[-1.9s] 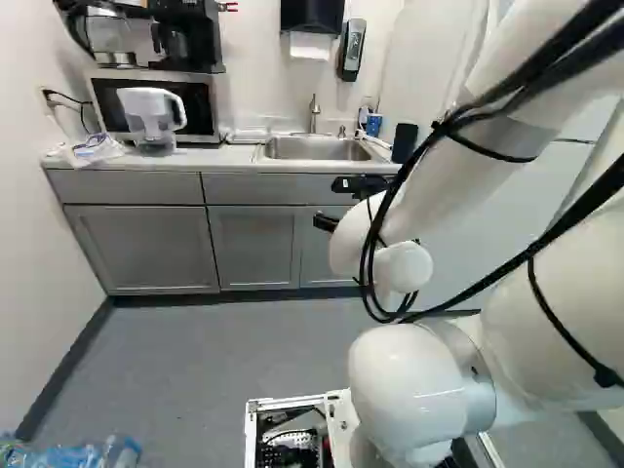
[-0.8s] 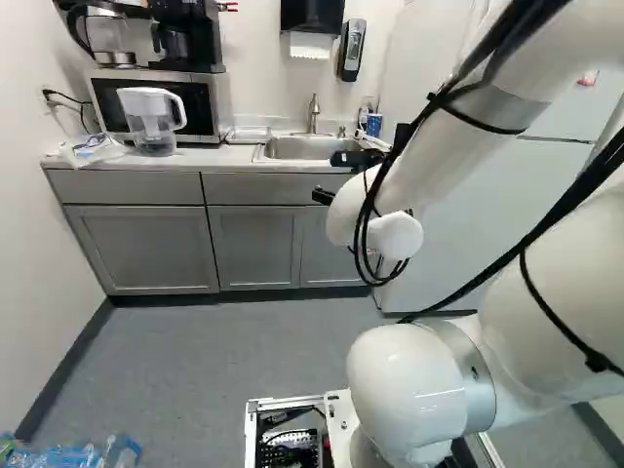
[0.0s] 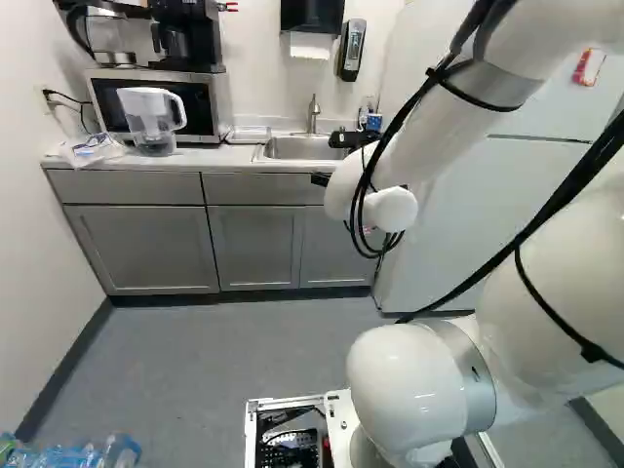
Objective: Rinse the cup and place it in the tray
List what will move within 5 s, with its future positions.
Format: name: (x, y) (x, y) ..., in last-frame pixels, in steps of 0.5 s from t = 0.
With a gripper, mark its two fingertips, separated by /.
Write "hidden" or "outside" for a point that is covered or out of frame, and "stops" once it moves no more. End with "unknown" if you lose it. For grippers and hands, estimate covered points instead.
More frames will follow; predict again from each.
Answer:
black robot gripper: (312, 177)/(359, 177) (311, 168)/(358, 168) (310, 160)/(357, 160) (309, 153)/(357, 153) (309, 147)/(356, 147) (308, 140)/(356, 140) (309, 131)/(356, 131) (309, 121)/(357, 121) (310, 107)/(358, 107) (310, 95)/(358, 95) (310, 88)/(358, 88)

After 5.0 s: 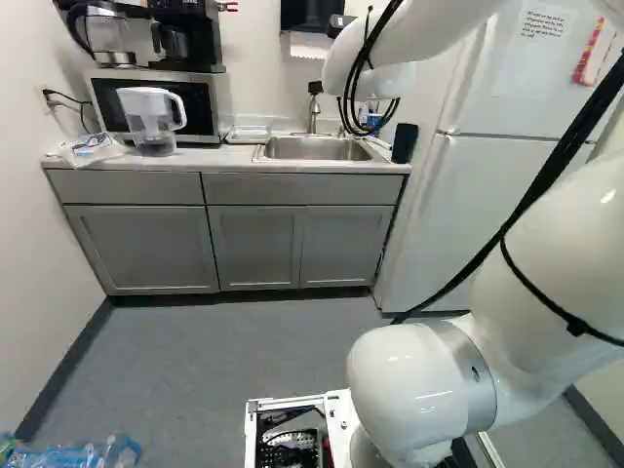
metal faucet handle: (314, 102) (314, 102) (315, 102) (318, 102) (321, 102) (314, 102) (307, 102) (300, 102) (294, 103) (288, 103) (288, 104)

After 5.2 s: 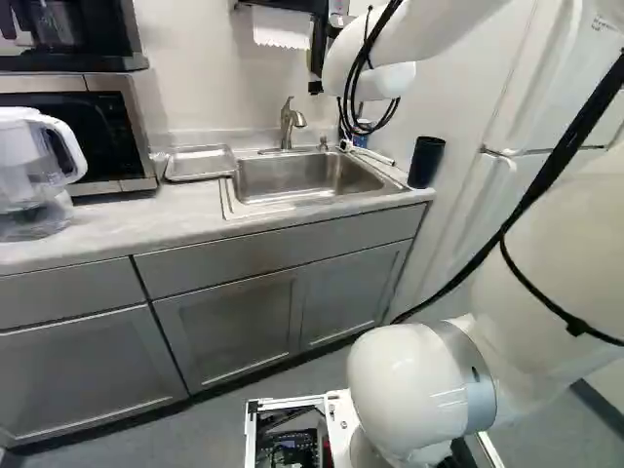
black robot gripper: (310, 88)/(358, 88) (310, 88)/(357, 88) (310, 88)/(356, 88) (307, 88)/(351, 88) (300, 91)/(339, 91) (293, 93)/(330, 93) (290, 95)/(325, 95) (288, 98)/(322, 98) (288, 98)/(321, 98) (288, 96)/(321, 96) (287, 90)/(321, 90)

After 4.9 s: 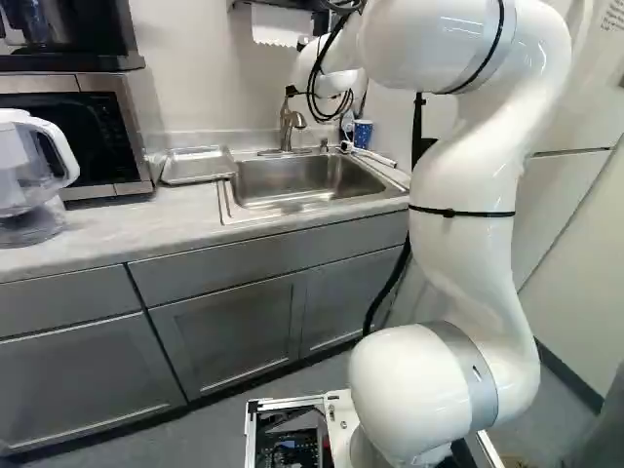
black robot gripper: (288, 91)/(321, 91) (287, 88)/(320, 88) (286, 88)/(319, 88) (286, 88)/(320, 88) (286, 91)/(322, 90) (287, 97)/(325, 95) (290, 107)/(330, 105) (295, 119)/(334, 115) (300, 127)/(341, 124) (302, 130)/(343, 127) (307, 130)/(348, 129)

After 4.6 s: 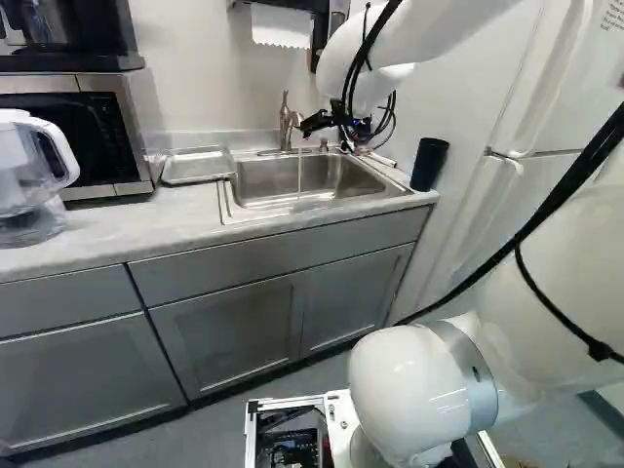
black robot gripper: (302, 131)/(343, 128) (308, 130)/(349, 129) (314, 130)/(354, 130) (320, 132)/(360, 133) (324, 137)/(364, 139) (329, 142)/(369, 144) (342, 143)/(381, 145) (352, 141)/(390, 145) (362, 138)/(398, 144) (369, 139)/(404, 145) (372, 140)/(406, 147)

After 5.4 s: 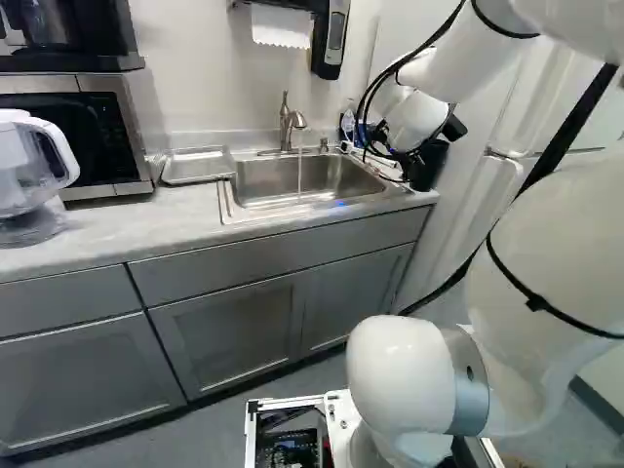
black robot gripper: (375, 142)/(409, 152) (389, 159)/(419, 170) (399, 165)/(427, 174) (405, 167)/(429, 178) (409, 171)/(427, 185) (410, 172)/(429, 187) (414, 169)/(436, 183) (418, 165)/(445, 179) (421, 161)/(448, 175) stops

